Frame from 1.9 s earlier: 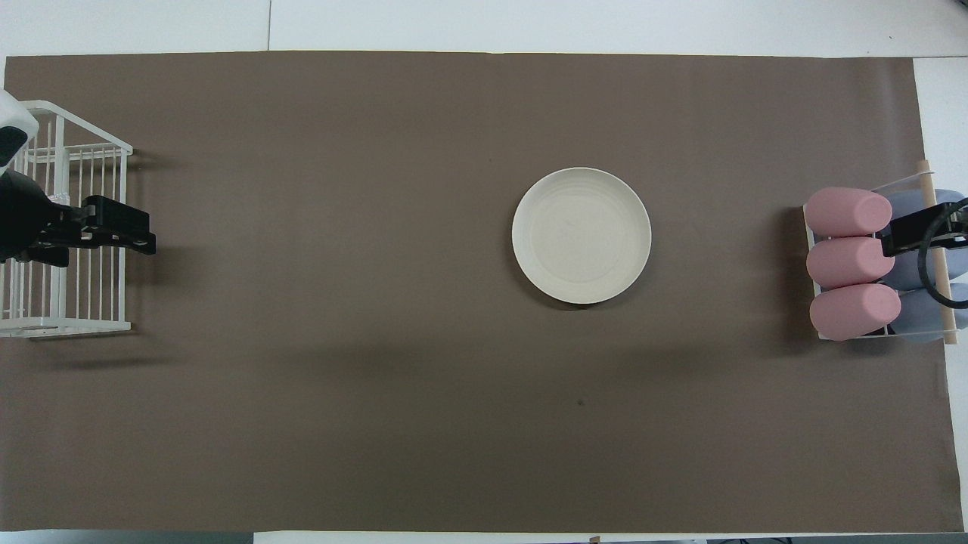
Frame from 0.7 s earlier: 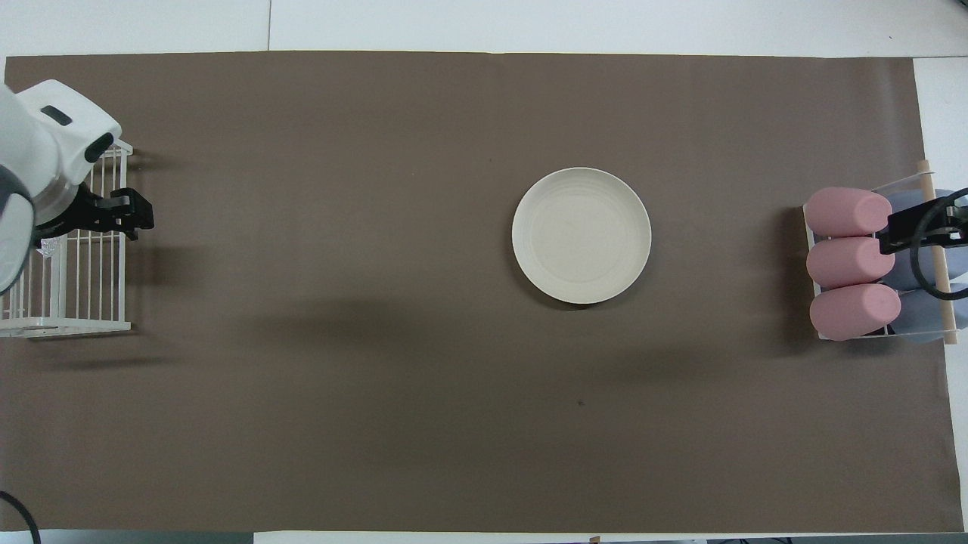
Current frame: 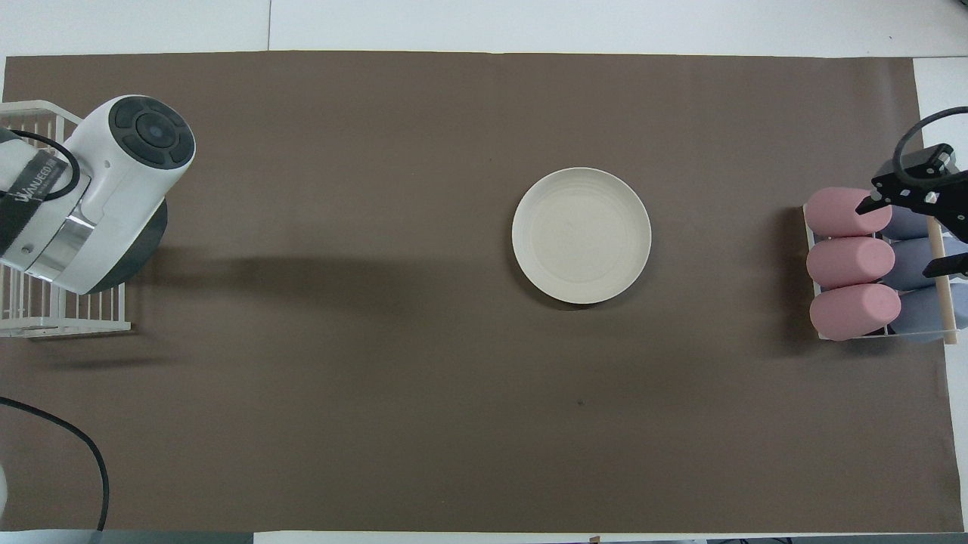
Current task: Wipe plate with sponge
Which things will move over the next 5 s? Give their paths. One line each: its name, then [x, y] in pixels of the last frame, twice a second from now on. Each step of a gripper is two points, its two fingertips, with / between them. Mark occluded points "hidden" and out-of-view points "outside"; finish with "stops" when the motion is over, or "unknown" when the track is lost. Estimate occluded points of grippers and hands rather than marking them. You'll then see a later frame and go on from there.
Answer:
silver mesh sponge: hidden hidden hidden hidden hidden [237, 230] [317, 242] [367, 288] [423, 329] [446, 334] [450, 337]
robot's left gripper: [93, 218]/[8, 211] [81, 228]/outside [55, 227]/[13, 226] [38, 220]/[34, 220] [105, 209]/[101, 210] [232, 210]/[229, 212] [303, 241]/[302, 244] [366, 310]/[365, 311] [400, 329]/[400, 330] [427, 336]/[426, 337] [431, 337]/[430, 338]
robot's right gripper: [930, 264]/[865, 207] [902, 270]/[865, 192] [892, 274]/[862, 194] [845, 284]/[825, 203] [799, 304]/[779, 223] [679, 301]/[680, 218] [621, 316]/[629, 233] [599, 328]/[604, 244] [547, 345]/[551, 263] [470, 362]/[478, 283] [474, 361]/[483, 283]

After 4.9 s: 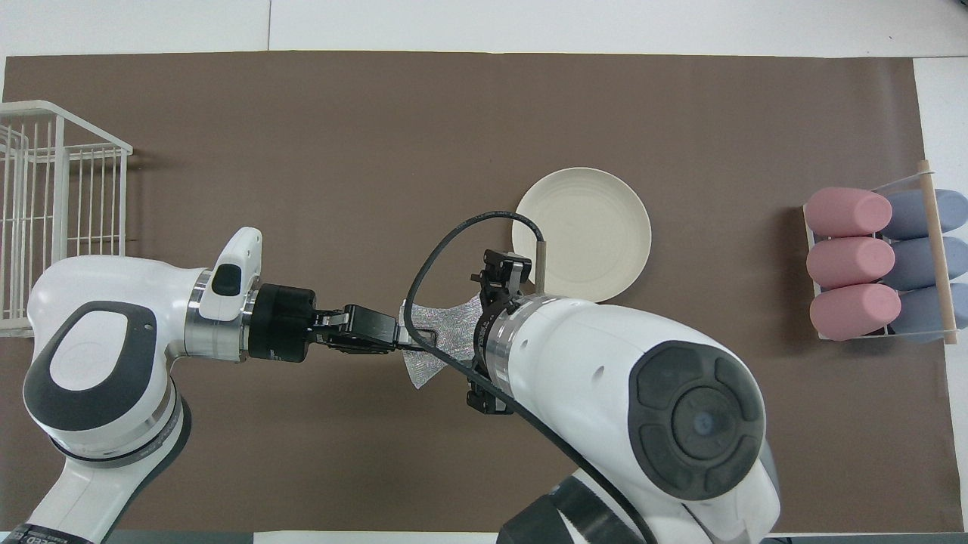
silver mesh sponge: [451, 337] [449, 336] [447, 335] [443, 335] [487, 294] [535, 256] [545, 261] [596, 256] [561, 264] [563, 264] [587, 259]
robot's left gripper: [431, 338]/[430, 338] [431, 336]/[431, 337] [430, 335]/[429, 336] [430, 335]/[429, 336] [420, 334]/[408, 348] [362, 343]/[332, 351] [292, 352]/[249, 355] [232, 329]/[178, 329] [221, 312]/[166, 320] stops
robot's right gripper: [473, 359]/[482, 281] [466, 378]/[472, 302] [463, 350]/[465, 316] [460, 333]/[460, 324] [496, 295]/[496, 287] [555, 241]/[554, 235] [558, 263]/[557, 258] [612, 242]/[610, 237] [562, 256]/[561, 251] [580, 249]/[579, 244] [610, 242]/[608, 237]

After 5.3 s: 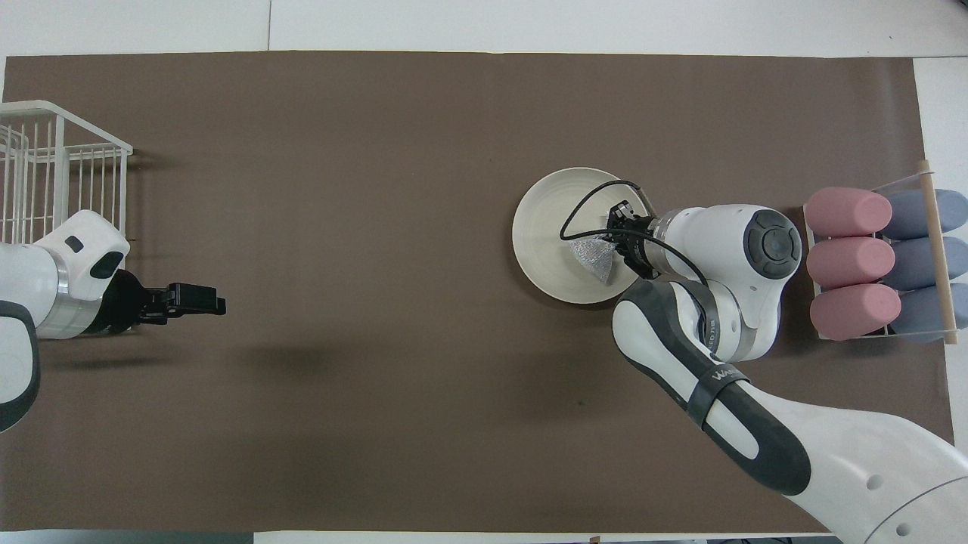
silver mesh sponge: [600, 257] [569, 263] [547, 246] [518, 258] [489, 277] [449, 305] [454, 302] [456, 302] [457, 299] [452, 287] [404, 277]
robot's left gripper: [218, 305]/[163, 315] [218, 304]/[163, 315] [220, 300]/[164, 310] [302, 277]/[260, 303] [376, 264]/[352, 300] [404, 275]/[390, 310] [430, 274]/[420, 311] [440, 280]/[437, 292] [440, 280]/[439, 282] [425, 274]/[425, 276] [383, 265]/[381, 267]
robot's right gripper: [608, 243]/[605, 238] [569, 258]/[567, 253] [563, 239]/[562, 233] [538, 252]/[536, 245] [500, 276]/[499, 268] [474, 297]/[473, 289] [477, 295]/[476, 287] [477, 295]/[476, 287] [489, 295]/[487, 266] [575, 278]/[555, 199] [721, 242]/[668, 180]

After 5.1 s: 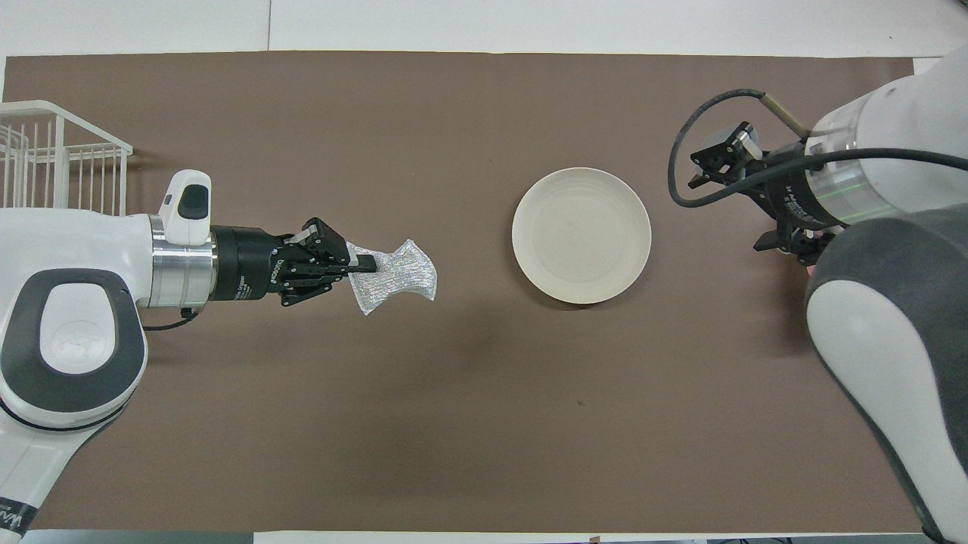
silver mesh sponge: [392, 275] [328, 284] [206, 278] hidden hidden hidden hidden hidden hidden hidden hidden
robot's left gripper: [370, 260]/[369, 263] [309, 269]/[307, 270] [196, 262]/[193, 262] [50, 241]/[45, 241] outside [40, 207]/[36, 207] [46, 204]/[33, 203] [81, 205]/[6, 199] [91, 196]/[6, 191] [91, 196]/outside [86, 222]/outside
robot's right gripper: [758, 238]/[698, 182] [849, 245]/[773, 212] [920, 230]/[837, 219] [944, 221]/[856, 227] [961, 245]/[873, 253] outside/[880, 255] outside/[880, 254] outside/[881, 254] outside/[884, 248] outside/[891, 250] outside/[883, 250]

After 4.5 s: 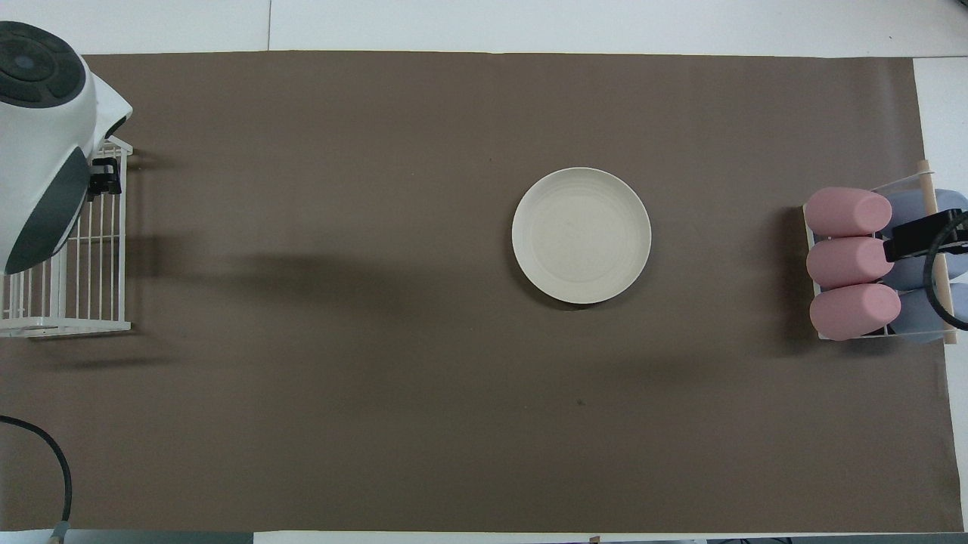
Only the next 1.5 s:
robot's left gripper: [92, 197]/outside [88, 223]/outside [109, 262]/[21, 276] [133, 248]/[46, 263]
robot's right gripper: outside/[890, 250] outside/[883, 250] [964, 241]/[876, 250] [953, 240]/[865, 251]

